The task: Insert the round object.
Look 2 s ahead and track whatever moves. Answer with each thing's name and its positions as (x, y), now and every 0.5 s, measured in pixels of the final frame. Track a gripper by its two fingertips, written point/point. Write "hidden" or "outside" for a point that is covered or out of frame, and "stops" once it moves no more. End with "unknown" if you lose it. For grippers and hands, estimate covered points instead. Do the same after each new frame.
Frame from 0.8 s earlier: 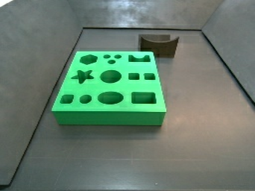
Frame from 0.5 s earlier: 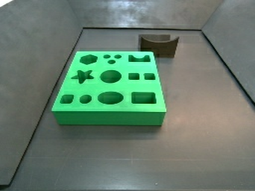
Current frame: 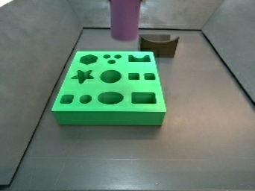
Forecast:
purple cylinder: (125, 12) (114, 36) (112, 49) (110, 56) (108, 75)
robot gripper: (110, 2)/(141, 3) (100, 37)/(129, 37) (99, 50)/(125, 50) (97, 57)/(123, 58) (96, 77)/(120, 78)

